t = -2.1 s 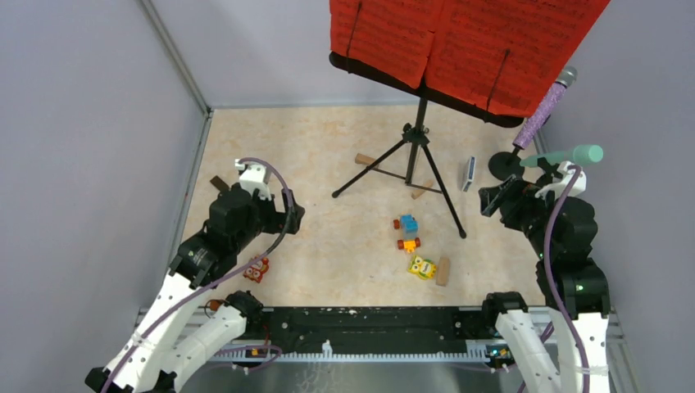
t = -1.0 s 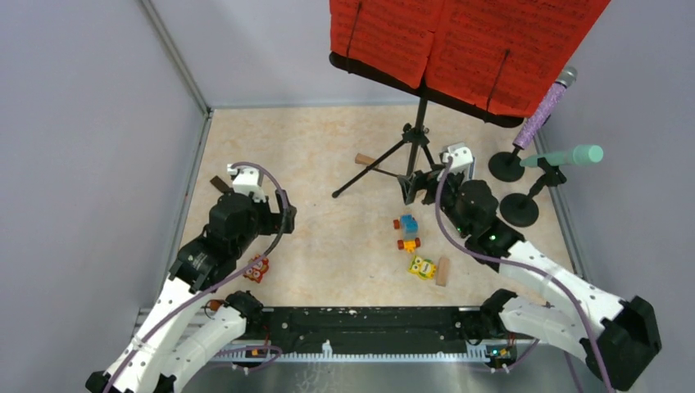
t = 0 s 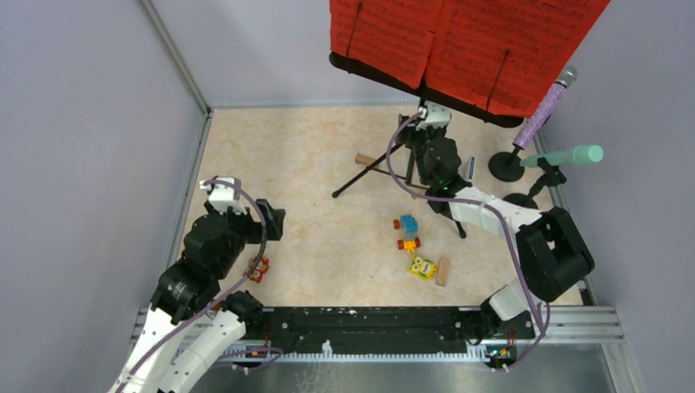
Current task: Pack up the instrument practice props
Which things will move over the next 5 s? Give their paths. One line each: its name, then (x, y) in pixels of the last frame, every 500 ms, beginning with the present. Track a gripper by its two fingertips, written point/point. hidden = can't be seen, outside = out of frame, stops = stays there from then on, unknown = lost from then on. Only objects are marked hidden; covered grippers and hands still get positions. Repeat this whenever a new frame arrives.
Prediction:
black music stand: (445, 87) (441, 85) (388, 80) (356, 83) (347, 84) (357, 83) (364, 82) stops
red sheet music page: (508, 50) (503, 48) (447, 46) (416, 49) (407, 51) (419, 48) (429, 53) (419, 71) (416, 77) (417, 77) (419, 72)
red sheet music page: (383, 37) (379, 35) (329, 37) (292, 43) (279, 47) (289, 47) (302, 47) stops
robot's left gripper: (250, 210)/(283, 210) (254, 210)/(287, 210) (255, 210)/(288, 211) (256, 210)/(288, 211) (255, 210)/(288, 212) (256, 210)/(288, 211) (256, 209)/(288, 211) (257, 208)/(290, 211) (272, 187)/(303, 199) (285, 152)/(316, 176) (294, 121)/(325, 153)
robot's right gripper: (401, 114)/(426, 112) (406, 104)/(412, 103) (357, 111)/(361, 108) (314, 131)/(316, 127) (318, 137)/(320, 133) (333, 138)/(336, 131) (346, 145)/(358, 128) (375, 169)/(392, 153) (425, 175)/(447, 158) (451, 140)/(482, 121) (449, 98)/(482, 73)

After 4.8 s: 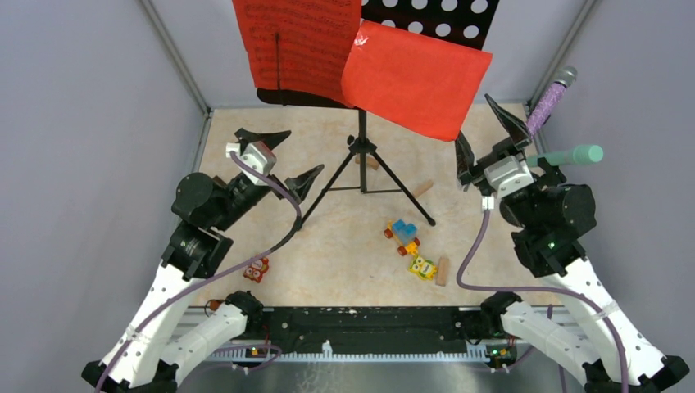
red sheet music page: (417, 76) (422, 63) (417, 59) (418, 56) (419, 54) (421, 55) (423, 56) (461, 40) (583, 69) (519, 145) (472, 180)
robot's left gripper: (292, 132)/(323, 163) (306, 108)/(335, 144) (331, 123)/(354, 161) (353, 99)/(380, 137) (421, 81)/(451, 114) (435, 64)/(461, 79) (445, 72)/(449, 74) (448, 78)/(448, 78) (441, 79)/(448, 83) (417, 82)/(450, 106) (376, 118)/(408, 145)
robot's right gripper: (450, 116)/(483, 94) (443, 59)/(474, 28) (424, 59)/(436, 39) (447, 41)/(450, 37) (458, 27)/(460, 26) (456, 28)/(458, 27) (457, 31)/(459, 29) (506, 10)/(508, 9) (625, 68)/(627, 67) (534, 148)/(536, 148) (479, 182)/(480, 182)

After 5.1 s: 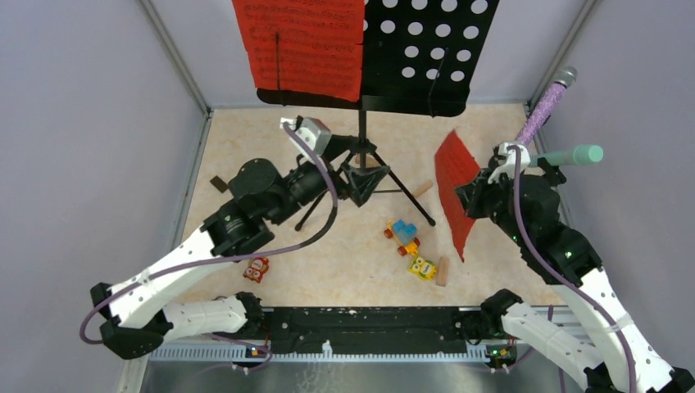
red sheet music page: (459, 189) (376, 221) (285, 232) (248, 191) (267, 192) (275, 189) stops
robot's left gripper: (359, 138)/(389, 164) (272, 175)/(302, 190) (229, 160)/(262, 173) (241, 168)/(275, 180) (251, 177)/(284, 189) (249, 188)/(282, 196) (256, 193)/(289, 200) (263, 190)/(296, 198) (302, 173)/(334, 189) (301, 176)/(332, 193) (295, 175)/(326, 191)
robot's right gripper: (457, 186)/(458, 186) (375, 229)/(376, 229) (270, 226)/(271, 225) (264, 172)/(264, 172) (276, 180)/(297, 169) (302, 168)/(327, 150) (322, 221)/(341, 196) (344, 240)/(364, 215) (346, 188)/(370, 162) (349, 83)/(374, 66) (352, 78)/(378, 70)

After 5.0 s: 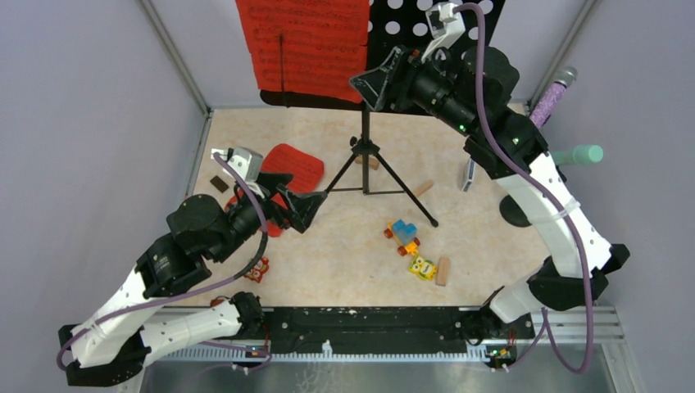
red sheet music page: (307, 48) (307, 46) (307, 43) (306, 44) (306, 45) (305, 46) (305, 46) (306, 46) (311, 47) (322, 47) (358, 66)
robot's left gripper: (295, 175)/(326, 191) (295, 176)/(327, 192) (285, 174)/(317, 188) (277, 166)/(311, 178) (246, 112)/(292, 124) (260, 75)/(310, 91) (255, 66)/(298, 77) (273, 59)/(299, 65) (290, 60)/(290, 60) (288, 67)/(288, 67) (287, 69)/(287, 69)
robot's right gripper: (351, 78)/(377, 71) (339, 84)/(363, 78) (326, 83)/(347, 77) (326, 60)/(340, 53) (326, 33)/(334, 28) (324, 44)/(328, 41) (324, 46)/(328, 43) (326, 48)/(329, 46) (329, 46)/(331, 45) (333, 44)/(333, 44) (379, 46)/(380, 45)

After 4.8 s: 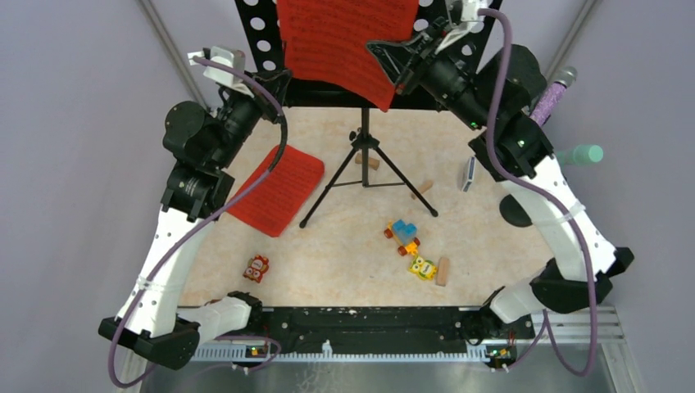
red sheet music page: (347, 46) (380, 110) (348, 208) (280, 208) (252, 191) (264, 191) stops
robot's left gripper: (287, 69)/(287, 69) (272, 67)/(296, 75) (228, 95)/(270, 102) (171, 151)/(214, 149) (175, 156)/(217, 155) (182, 161)/(223, 161) (184, 163)/(225, 162) (190, 167)/(231, 166) (208, 180)/(246, 179) (263, 191)/(293, 195) (299, 176)/(325, 185)
robot's right gripper: (367, 41)/(368, 40) (378, 145)/(379, 144) (343, 224)/(343, 223) (267, 213)/(267, 213) (242, 173)/(243, 173) (274, 194)/(274, 194) (267, 193)/(289, 198) (270, 181)/(296, 182) (292, 217)/(317, 205) (339, 235)/(361, 219) (392, 212)/(414, 208)

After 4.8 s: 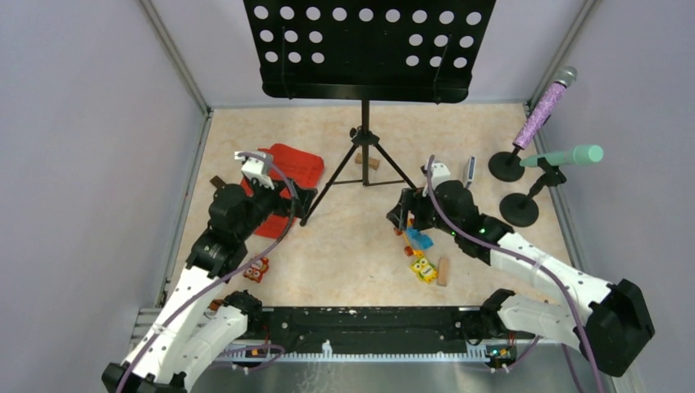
black music stand: (366, 76) (366, 76) (385, 82) (408, 97) (413, 107) (413, 107) (410, 106) (408, 109) (408, 115) (411, 117) (414, 118)
robot's left gripper: (287, 183)/(315, 189) (317, 173)/(341, 184) (346, 183)/(367, 199) (376, 216)/(394, 236) (378, 228)/(397, 252) (348, 191)/(369, 210) (364, 179)/(379, 202) (367, 160)/(381, 178) (379, 171)/(386, 180) (387, 175)/(393, 182) (391, 172)/(391, 172)
robot's right gripper: (388, 215)/(410, 211) (393, 209)/(414, 205) (393, 213)/(414, 207) (399, 216)/(420, 210) (406, 200)/(426, 189) (399, 172)/(419, 158) (399, 151)/(405, 147) (396, 153)/(401, 150) (396, 159)/(400, 155) stops

